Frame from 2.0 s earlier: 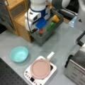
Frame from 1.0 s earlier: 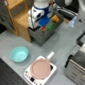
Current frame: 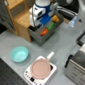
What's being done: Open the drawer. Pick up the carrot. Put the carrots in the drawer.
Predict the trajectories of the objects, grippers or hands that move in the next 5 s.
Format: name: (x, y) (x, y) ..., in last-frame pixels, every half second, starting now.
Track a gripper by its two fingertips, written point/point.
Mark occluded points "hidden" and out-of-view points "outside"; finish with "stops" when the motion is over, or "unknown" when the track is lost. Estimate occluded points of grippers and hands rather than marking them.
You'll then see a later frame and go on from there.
gripper: (39, 27)/(46, 23) (39, 28)/(46, 22) (39, 28)/(47, 23) (40, 27)/(51, 25) (46, 26)/(58, 27) (51, 25)/(63, 27) (54, 25)/(65, 28) (56, 25)/(67, 29) (57, 28)/(67, 31) (56, 28)/(66, 32) (56, 29)/(66, 33)

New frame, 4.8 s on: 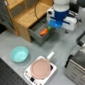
orange toy carrot: (44, 32) (44, 32) (44, 32) (44, 32) (44, 32) (43, 32) (42, 31) (41, 30) (39, 29) (38, 28) (37, 27)
gray fabric drawer: (45, 27) (45, 27) (45, 27) (45, 26) (45, 26) (44, 26) (43, 25) (42, 25) (41, 23) (39, 22) (39, 22)
green toy vegetable: (51, 26) (51, 26) (51, 26) hidden hidden hidden hidden hidden hidden (44, 22) (44, 22)
gripper: (56, 28)/(66, 32) (56, 29)/(66, 33) (55, 30)/(65, 34) (55, 31)/(64, 36) (54, 31)/(63, 35) (52, 30)/(61, 34) (51, 29)/(60, 34) (50, 28)/(59, 33) (48, 26)/(57, 31) (47, 25)/(56, 31) (47, 25)/(55, 30)

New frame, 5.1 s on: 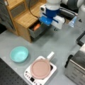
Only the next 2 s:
gripper: (47, 25)/(55, 30) (47, 25)/(55, 30) (46, 24)/(54, 29) (45, 22)/(55, 27) (46, 24)/(56, 29)

